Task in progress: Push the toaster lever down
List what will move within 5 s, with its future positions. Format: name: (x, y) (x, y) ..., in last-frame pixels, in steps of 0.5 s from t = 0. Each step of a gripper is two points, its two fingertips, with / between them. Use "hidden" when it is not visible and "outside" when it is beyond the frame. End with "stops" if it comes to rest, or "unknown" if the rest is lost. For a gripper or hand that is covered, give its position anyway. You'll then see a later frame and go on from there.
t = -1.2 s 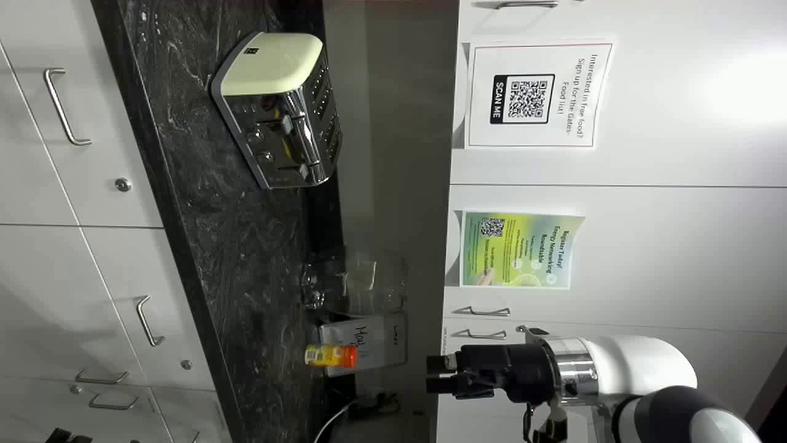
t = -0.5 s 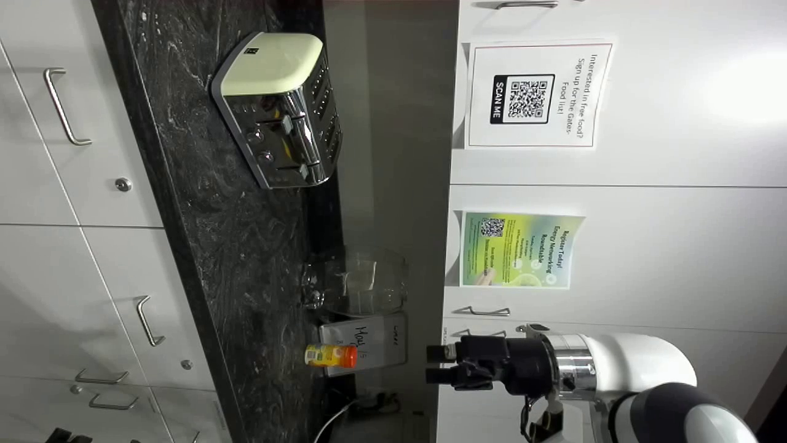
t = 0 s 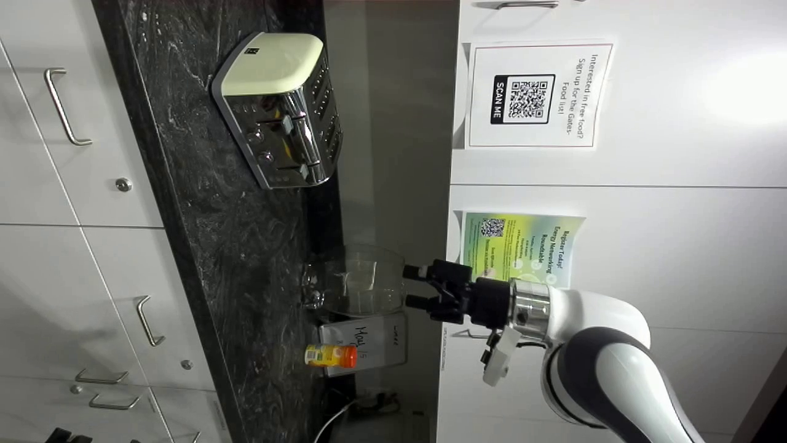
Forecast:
chrome toaster lever: (304, 172) (304, 172) (304, 172) (304, 172) (304, 172) (304, 172) (303, 172) (303, 172) (294, 172) (286, 172) (282, 172)
gripper: (408, 298)/(405, 272) (386, 257)/(378, 227) (371, 228)/(362, 196) (369, 225)/(360, 193) (350, 205)/(342, 180) (330, 185)/(328, 179) (316, 176)/(316, 175) (310, 173)/(310, 173) (300, 175)/(300, 175) (290, 175)/(289, 175) (284, 175)/(284, 174)

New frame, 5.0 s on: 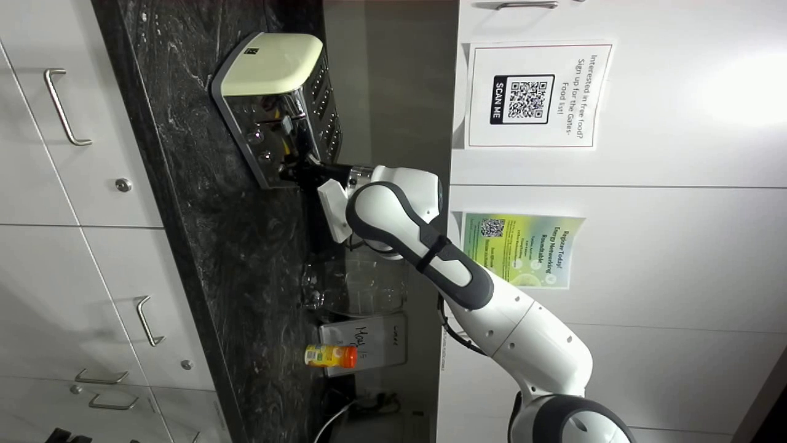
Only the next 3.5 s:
gripper: (284, 175)/(284, 174) (282, 175)/(282, 174) (280, 175)/(280, 174) (295, 173)/(295, 172) (328, 179)/(328, 179) (346, 194)/(346, 189) (350, 210)/(345, 185) (354, 216)/(347, 181)

